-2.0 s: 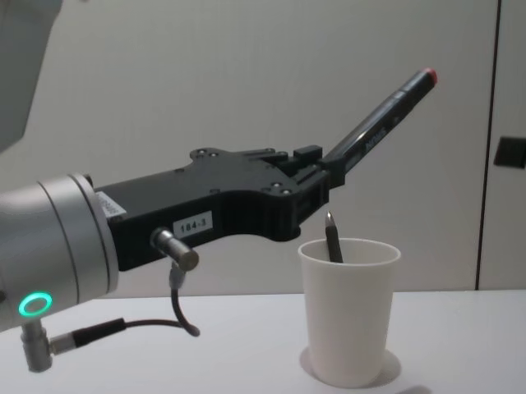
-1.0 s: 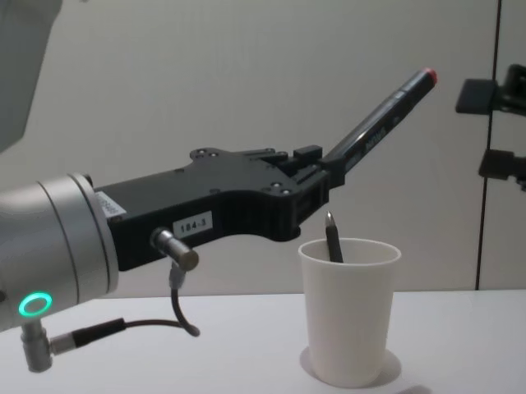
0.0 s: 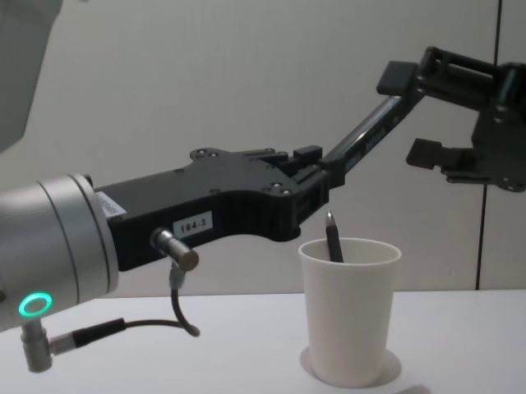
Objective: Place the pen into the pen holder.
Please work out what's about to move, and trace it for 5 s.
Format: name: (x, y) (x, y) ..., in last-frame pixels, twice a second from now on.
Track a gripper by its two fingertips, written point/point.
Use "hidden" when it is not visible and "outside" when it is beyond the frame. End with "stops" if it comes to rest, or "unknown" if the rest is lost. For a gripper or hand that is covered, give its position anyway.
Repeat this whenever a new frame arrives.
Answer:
left gripper: (339, 170)/(316, 156) (339, 170)/(316, 156) (339, 170)/(316, 156) (339, 170)/(316, 156) (339, 170)/(316, 156) (339, 170)/(316, 156) (339, 170)/(316, 156) (339, 170)/(316, 156) (339, 171)/(316, 157) (360, 174)/(305, 153) (376, 182)/(290, 150)
right gripper: (383, 77)/(411, 153) (360, 79)/(395, 154) (352, 83)/(388, 159) (343, 86)/(381, 164) (345, 85)/(383, 164) (343, 77)/(378, 158) (341, 77)/(371, 152) (346, 93)/(367, 139) (353, 103)/(367, 130) (353, 103)/(368, 130) (358, 102)/(373, 128)

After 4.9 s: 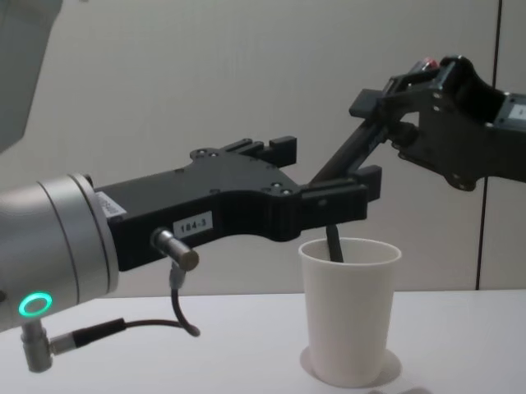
black marker pen with red ends: (362, 141) (385, 139) (424, 122) (426, 121) (400, 152) (381, 184) (381, 226) (374, 271) (351, 293) stops
left gripper: (376, 181)/(291, 150) (378, 183)/(288, 149) (378, 183)/(288, 149) (378, 183)/(288, 149) (378, 183)/(288, 149) (378, 183)/(288, 149) (378, 183)/(288, 149) (378, 183)/(288, 149) (378, 183)/(288, 149) (375, 183)/(286, 150) (353, 186)/(267, 156)
right gripper: (354, 103)/(369, 130) (376, 97)/(390, 117) (409, 85)/(422, 97) (407, 91)/(422, 97) (380, 124)/(397, 128) (360, 155)/(379, 157) (347, 176)/(379, 174) (333, 182)/(392, 173) (345, 169)/(416, 161) (379, 153)/(453, 149) (418, 179)/(494, 171)

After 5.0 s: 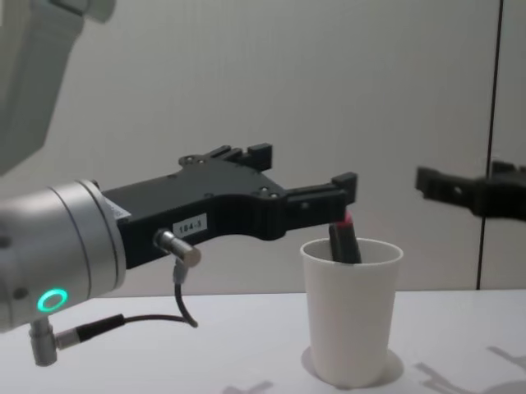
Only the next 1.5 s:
left gripper: (353, 186)/(267, 156) (298, 195)/(219, 169) (265, 199)/(188, 174) (263, 199)/(187, 174)
right gripper: (418, 179)/(494, 171) (450, 215)/(524, 204) stops

